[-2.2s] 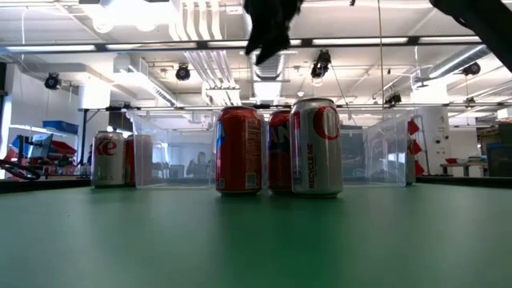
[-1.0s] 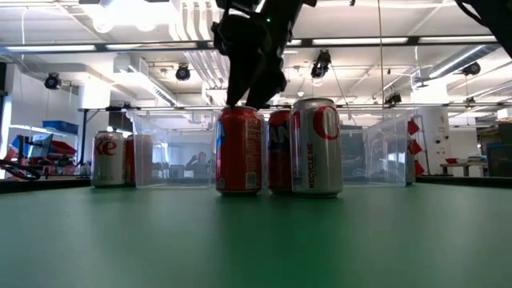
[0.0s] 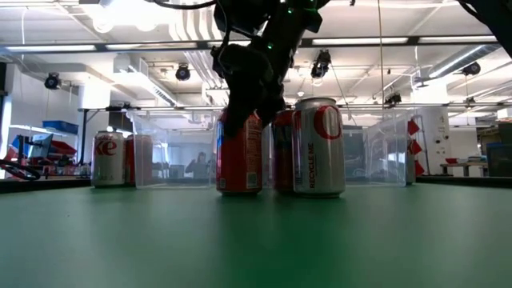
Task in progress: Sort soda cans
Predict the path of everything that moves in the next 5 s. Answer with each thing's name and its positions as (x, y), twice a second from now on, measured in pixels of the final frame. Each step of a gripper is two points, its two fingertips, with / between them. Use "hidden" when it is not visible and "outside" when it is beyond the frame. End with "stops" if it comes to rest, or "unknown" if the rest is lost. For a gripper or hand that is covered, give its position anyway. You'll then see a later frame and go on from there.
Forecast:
orange Fanta can: (239, 150) (216, 84) (321, 48) (342, 101) (339, 124) (335, 147) (334, 156) stops
right gripper: (229, 138)/(254, 133) (208, 66)/(232, 70) (310, 41)/(333, 34) (331, 92)/(352, 88) (327, 114)/(350, 111) (323, 135)/(347, 135) (322, 120)/(342, 122) (304, 64)/(317, 77) (283, 55)/(307, 69) (270, 86)/(314, 91) (265, 122)/(323, 124)

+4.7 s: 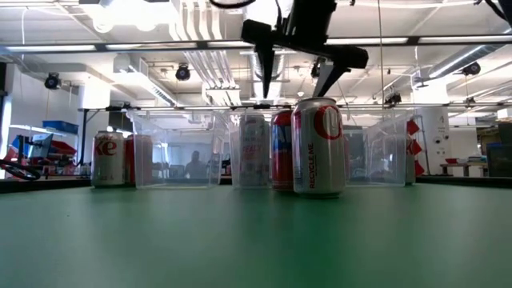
orange Fanta can: (292, 151) (292, 151) (292, 144) (265, 43) (333, 59) (352, 110) (350, 140) (345, 153) stops
left gripper: outside outside outside outside outside outside outside outside outside (111, 46)/(132, 28) (123, 88)/(147, 80)
right gripper: (265, 98)/(317, 99) (266, 138)/(326, 140) (270, 135)/(314, 137) (247, 27)/(284, 37) (319, 51)/(345, 49) (342, 98)/(361, 99) (337, 127)/(358, 128) (327, 136)/(353, 136) (319, 112)/(345, 112) (311, 62)/(332, 66) (315, 67)/(334, 70)

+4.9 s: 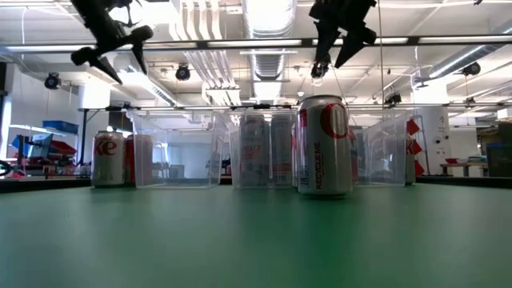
orange Fanta can: (134, 161) (134, 161) (134, 161) (134, 161) (134, 161) (134, 161) (134, 161) (134, 156) (134, 134) (142, 111) (161, 87)
left gripper: (122, 84)/(146, 74) (129, 106)/(154, 104) (116, 130)/(150, 130) (117, 138)/(152, 137) (117, 145)/(153, 144) (118, 149)/(153, 147) (118, 149)/(152, 147) (120, 145)/(149, 143) (122, 124)/(148, 122) (131, 101)/(152, 98) (151, 77)/(165, 70)
right gripper: (315, 64)/(336, 68) (312, 77)/(324, 76) (329, 87)/(337, 96) (330, 85)/(339, 95) (332, 83)/(341, 93) (335, 83)/(344, 95) (338, 88)/(347, 99) (338, 89)/(347, 100) (337, 86)/(345, 97) (336, 74)/(345, 87) (337, 49)/(346, 67)

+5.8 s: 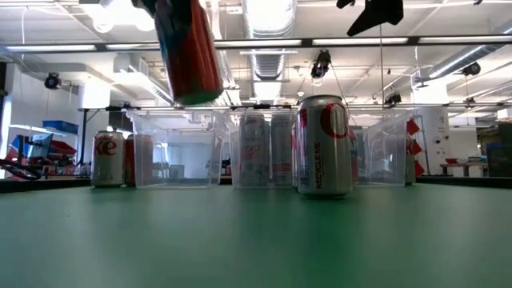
orange Fanta can: (190, 48) (210, 111) (250, 128) (269, 135) (271, 145) (271, 145) (271, 145) (262, 121) (279, 61) (345, 59) (367, 104)
left gripper: (184, 38)/(186, 24) (209, 89)/(207, 85) (245, 107)/(241, 103) (254, 107)/(252, 104) (233, 103)/(237, 99) (170, 82)/(174, 77) (140, 89)/(143, 78) (154, 81)/(164, 66) (171, 50)/(187, 35) (168, 39)/(186, 26) (170, 46)/(190, 31)
right gripper: (338, 7)/(349, 35) (363, 44)/(367, 56) (398, 58)/(402, 60) (390, 55)/(395, 57) (347, 59)/(350, 62) (276, 80)/(276, 84) (263, 109)/(268, 118) (260, 101)/(263, 113) (282, 47)/(278, 54) (349, 50)/(344, 58) (369, 96)/(366, 102)

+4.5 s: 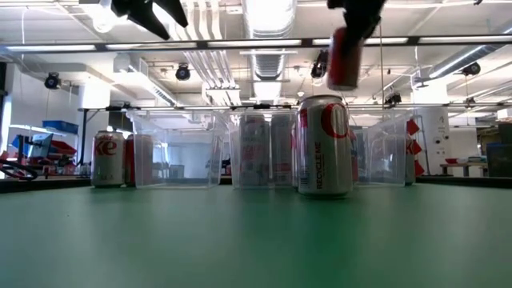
orange Fanta can: (345, 59) (367, 104) (368, 125) (370, 145) (371, 149) (371, 154) stops
left gripper: (168, 39)/(186, 26) (170, 46)/(190, 31) (169, 54)/(190, 42) (168, 56)/(188, 45) (158, 63)/(180, 53) (147, 70)/(172, 61) (143, 77)/(161, 72) (138, 94)/(143, 93) (131, 111)/(136, 110) (132, 127)/(136, 127) (134, 143)/(138, 144)
right gripper: (349, 50)/(344, 58) (369, 96)/(366, 102) (367, 118)/(369, 124) (368, 139)/(368, 146) (360, 123)/(361, 129) (353, 106)/(354, 112) (349, 76)/(353, 83) (360, 48)/(365, 58) (370, 42)/(375, 53) (374, 43)/(379, 54) (376, 44)/(383, 56)

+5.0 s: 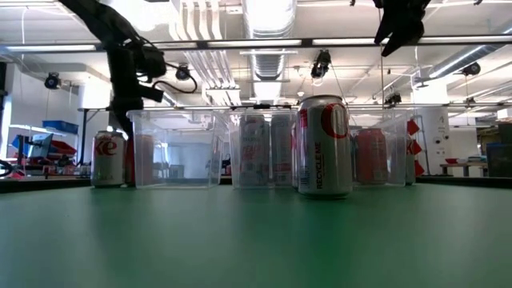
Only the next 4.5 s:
orange Fanta can: (140, 160) (142, 160) (144, 160) (136, 158) (131, 150) (143, 110) (187, 51) (183, 67) (166, 102) (171, 139)
left gripper: (134, 143)/(138, 144) (137, 143)/(146, 144) (138, 142)/(148, 144) (127, 139)/(144, 142) (118, 132)/(141, 133) (129, 96)/(149, 100) (165, 42)/(183, 35) (167, 52)/(181, 45) (159, 78)/(167, 77) (165, 117)/(173, 115)
right gripper: (376, 44)/(383, 56) (375, 44)/(383, 57) (375, 44)/(383, 57) (375, 44)/(383, 57) (375, 44)/(383, 57) (374, 44)/(382, 56) (368, 37)/(374, 51) (363, 43)/(372, 57) (358, 53)/(372, 66) (356, 87)/(377, 89)

